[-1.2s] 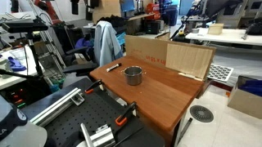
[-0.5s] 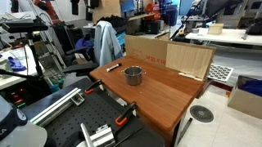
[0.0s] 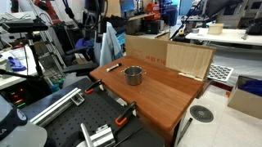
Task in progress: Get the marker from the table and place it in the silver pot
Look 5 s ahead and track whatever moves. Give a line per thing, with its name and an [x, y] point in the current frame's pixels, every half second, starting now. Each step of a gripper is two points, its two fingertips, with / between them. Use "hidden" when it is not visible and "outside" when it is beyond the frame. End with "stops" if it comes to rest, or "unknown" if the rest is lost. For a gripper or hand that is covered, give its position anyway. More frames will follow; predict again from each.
black and white marker: [114, 67] [114, 67] [114, 67] [114, 67] [114, 67] [114, 67] [114, 65] [113, 57] [118, 42] [127, 44] [136, 52]
gripper: [98, 43]/[88, 38] [107, 58]/[99, 52] [112, 62]/[106, 56] [113, 64]/[108, 59] [118, 68]/[113, 63] [119, 68]/[115, 66] [118, 68]/[116, 67] [117, 58]/[115, 57] [124, 40]/[122, 39] [134, 43]/[132, 42] [141, 53]/[139, 51]

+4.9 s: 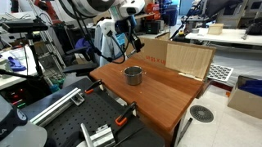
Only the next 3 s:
black and white marker: [136, 51] [139, 55] [140, 62] [137, 67] [136, 69] stops
gripper: [139, 52]/[137, 50] [143, 56]/[141, 54] [145, 62]/[143, 60] [139, 67]/[137, 65] [140, 69]/[136, 64] [141, 68]/[134, 62] [131, 63]/[125, 57]

